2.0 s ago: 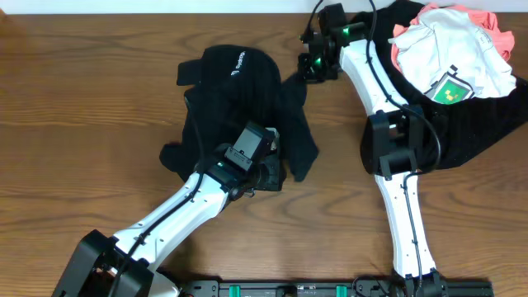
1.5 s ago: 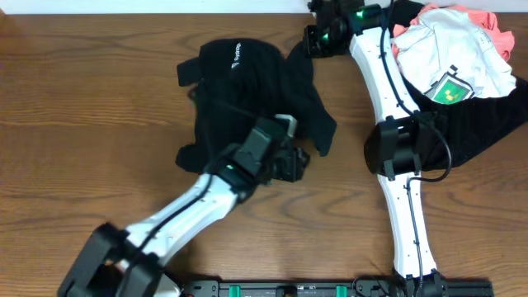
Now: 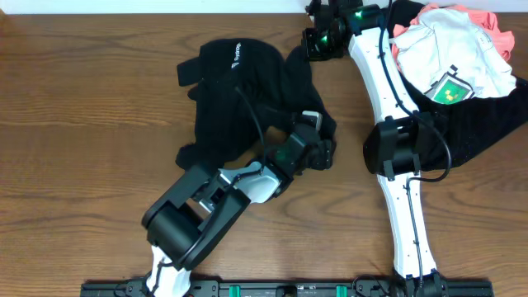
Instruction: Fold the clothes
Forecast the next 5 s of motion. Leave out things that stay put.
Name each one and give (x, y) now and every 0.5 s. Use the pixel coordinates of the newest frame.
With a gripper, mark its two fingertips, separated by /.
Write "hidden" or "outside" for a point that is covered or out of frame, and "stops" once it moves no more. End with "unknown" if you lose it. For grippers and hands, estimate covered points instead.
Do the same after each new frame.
black t-shirt with white logo: (249, 99) (248, 99) (246, 97) (250, 100) (255, 104) (257, 106) (257, 106) (257, 106) (256, 99) (254, 88) (252, 78)
robot's left gripper: (312, 141)/(335, 144) (314, 146)/(315, 146) (289, 148)/(290, 148) (286, 161)/(302, 165) (246, 125)/(269, 130) (211, 115)/(230, 114) (222, 126)/(240, 125) (220, 126)/(237, 125) (223, 131)/(230, 131) (225, 140)/(226, 140) (221, 148)/(222, 148)
robot's right gripper: (302, 54)/(302, 54) (302, 51)/(302, 51) (319, 31)/(319, 31) (333, 31)/(359, 30) (330, 35)/(354, 36) (287, 91)/(305, 86) (286, 117)/(301, 112) (282, 128)/(288, 125) (290, 103)/(290, 103) (308, 39)/(308, 39) outside

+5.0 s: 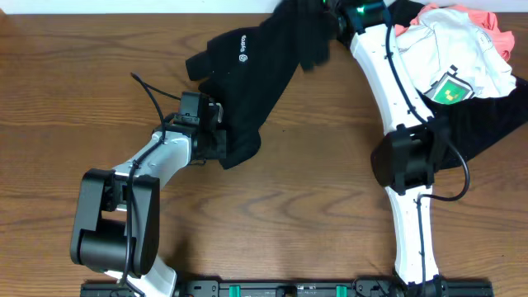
robot's left gripper: (221, 148)/(222, 148) (220, 147)/(221, 147) (219, 147)/(220, 147) (219, 147)/(220, 147) (219, 147)/(220, 147) (219, 148)/(220, 148) (201, 147)/(202, 147) (207, 118)/(207, 118) (245, 119)/(246, 120) (238, 131)/(239, 131) (200, 140)/(200, 140)
robot's right gripper: outside (314, 38)/(349, 32) (310, 54)/(337, 48) (306, 52)/(329, 47) (304, 58)/(325, 54) (317, 61)/(317, 61) (332, 29)/(332, 29) (344, 17)/(344, 17) (343, 13)/(343, 13) (343, 13)/(343, 13) (335, 27)/(335, 27)

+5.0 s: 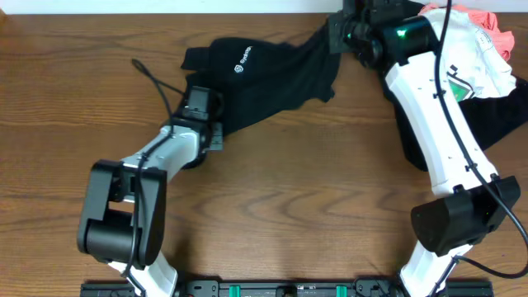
robot's left gripper: (200, 140)/(200, 140) (185, 145)/(186, 145) stops
robot's right gripper: (335, 27)/(335, 27) (330, 1)/(330, 1) outside (338, 35)/(379, 33) (299, 105)/(329, 102) (290, 107)/(315, 106) (285, 92)/(306, 92) (278, 71)/(304, 70) (298, 89)/(319, 87) (288, 110)/(306, 112) (280, 95)/(295, 97)

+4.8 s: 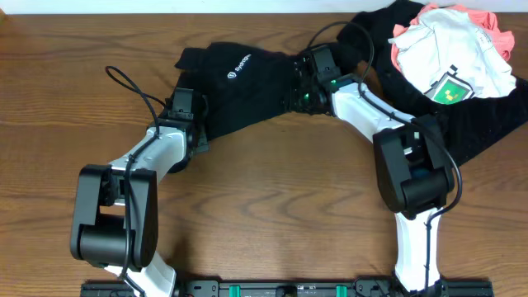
black t-shirt with white logo: (249, 88) (242, 86) (237, 84) (240, 84) (241, 84) (241, 85) (242, 85) (244, 86) (246, 90) (249, 101) (252, 114)
robot's right gripper: (281, 101)/(299, 103) (277, 83)/(292, 85) (268, 54)/(289, 54) (279, 69)/(301, 67) (284, 89)/(303, 87) (283, 81)/(297, 79) (286, 82)/(286, 82) (293, 91)/(293, 91) (305, 106)/(305, 106) (316, 138)/(316, 138) (310, 152)/(326, 152)

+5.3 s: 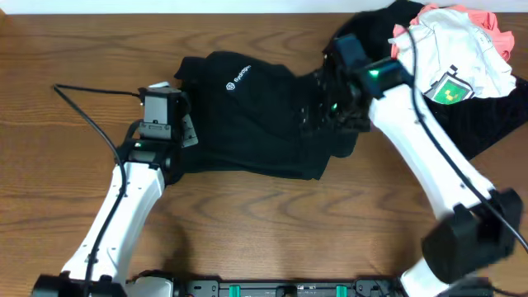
black t-shirt with white logo: (254, 121) (254, 121) (254, 121) (233, 126) (216, 129) stops
robot's left gripper: (173, 125)/(174, 125) (199, 110)/(199, 110) (203, 115)/(203, 115) (155, 136)/(156, 136) (151, 137)/(152, 137) stops
robot's right gripper: (300, 124)/(339, 124) (319, 102)/(319, 102) (322, 100)/(322, 100) (327, 99)/(327, 99) (303, 141)/(303, 141) (281, 178)/(294, 175) (280, 174)/(297, 170) (279, 174)/(293, 171) (277, 177)/(288, 175) (275, 174)/(286, 173) (280, 171)/(280, 171)

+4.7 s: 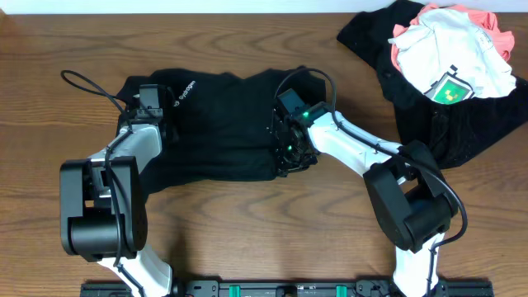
black t-shirt with white logo: (217, 129) (218, 129) (221, 132) (225, 138) (226, 138) (225, 138) (225, 138) (224, 138) (224, 137) (226, 130) (226, 130)
robot's right gripper: (275, 172)/(284, 170) (283, 175)/(283, 175) (305, 184)/(305, 184) (320, 196)/(320, 196) (323, 193)/(323, 193) (306, 184)/(306, 184) (325, 144)/(349, 142) (318, 124)/(318, 124) (314, 106)/(314, 106) (326, 68)/(326, 68) (335, 87)/(335, 87)

